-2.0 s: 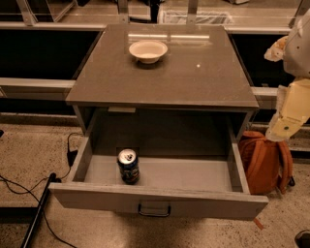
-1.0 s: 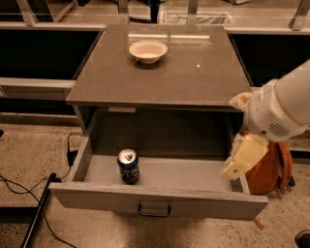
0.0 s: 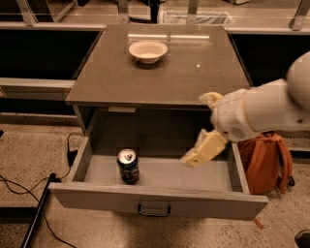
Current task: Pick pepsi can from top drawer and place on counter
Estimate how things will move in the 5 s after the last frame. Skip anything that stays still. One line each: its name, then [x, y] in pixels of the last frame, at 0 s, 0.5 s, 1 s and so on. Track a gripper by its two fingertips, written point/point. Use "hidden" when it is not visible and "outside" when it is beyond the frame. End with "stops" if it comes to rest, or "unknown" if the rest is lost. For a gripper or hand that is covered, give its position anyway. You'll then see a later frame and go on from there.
blue pepsi can: [128, 167] [128, 167] [128, 167] [128, 167] [128, 167] [128, 167] [128, 167] [128, 167] [127, 167] [127, 165] [131, 157]
robot gripper: [183, 162]/[200, 99] [157, 152]/[178, 93] [147, 149]/[169, 92] [138, 164]/[151, 108] [132, 176]/[138, 128] [128, 176]/[133, 134] [121, 175]/[126, 142] [117, 174]/[121, 147] [114, 174]/[118, 151] [116, 170]/[118, 150] [119, 162]/[122, 141]

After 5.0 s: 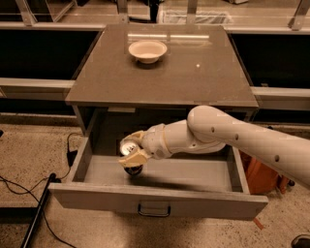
blue pepsi can: [131, 157] [143, 130] [162, 102] [178, 84] [185, 79] [190, 75] [191, 72] [193, 73] [196, 76] [197, 78] [197, 78]
robot gripper: [119, 162]/[122, 141] [128, 131]/[134, 112] [147, 98]/[154, 83] [164, 76]/[171, 64] [170, 70]/[177, 60] [175, 65]/[182, 56] [177, 62]/[184, 54] [177, 63]/[186, 54] [178, 64]/[191, 55] [175, 69]/[199, 54] [175, 71]/[207, 51]

